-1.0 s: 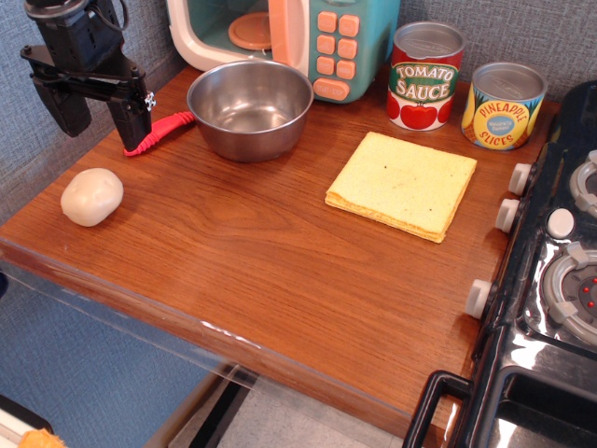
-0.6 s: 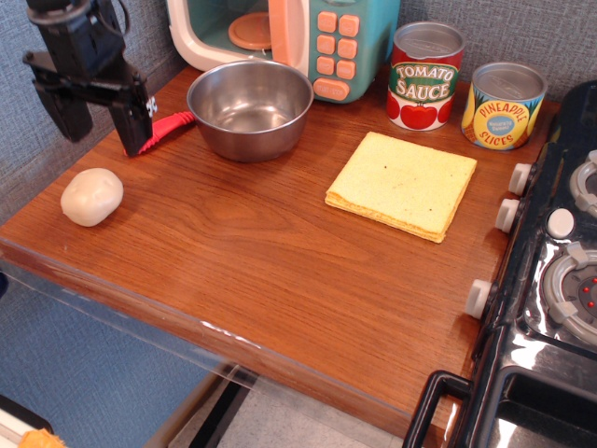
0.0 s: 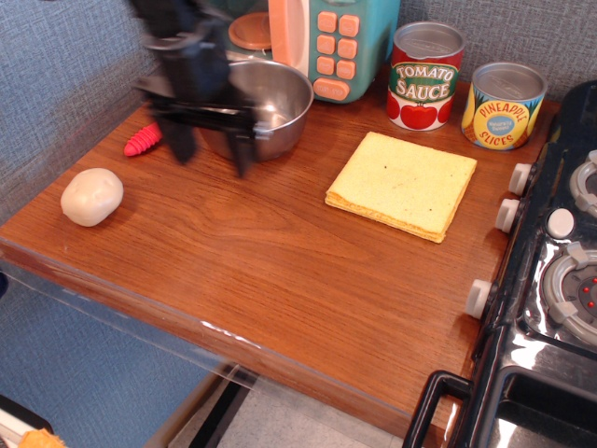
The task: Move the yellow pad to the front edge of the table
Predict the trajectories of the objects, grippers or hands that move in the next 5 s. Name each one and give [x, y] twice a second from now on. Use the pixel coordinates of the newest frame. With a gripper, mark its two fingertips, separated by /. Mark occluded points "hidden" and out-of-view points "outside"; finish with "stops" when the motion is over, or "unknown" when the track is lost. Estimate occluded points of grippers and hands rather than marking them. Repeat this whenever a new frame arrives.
folded yellow cloth pad: [403, 186] [403, 186] [403, 186] [403, 186] [403, 186] [402, 187] [399, 190] [358, 234] [303, 290] stops
black robot gripper: [185, 161]/[243, 175] [306, 187]/[371, 199] [368, 167]/[429, 178] [377, 162]/[437, 174] [376, 177]/[432, 193] [375, 178]/[431, 194] [372, 181]/[427, 200] [331, 222]/[387, 246] [278, 273]/[334, 304] [277, 251]/[336, 281] [276, 229]/[339, 258]

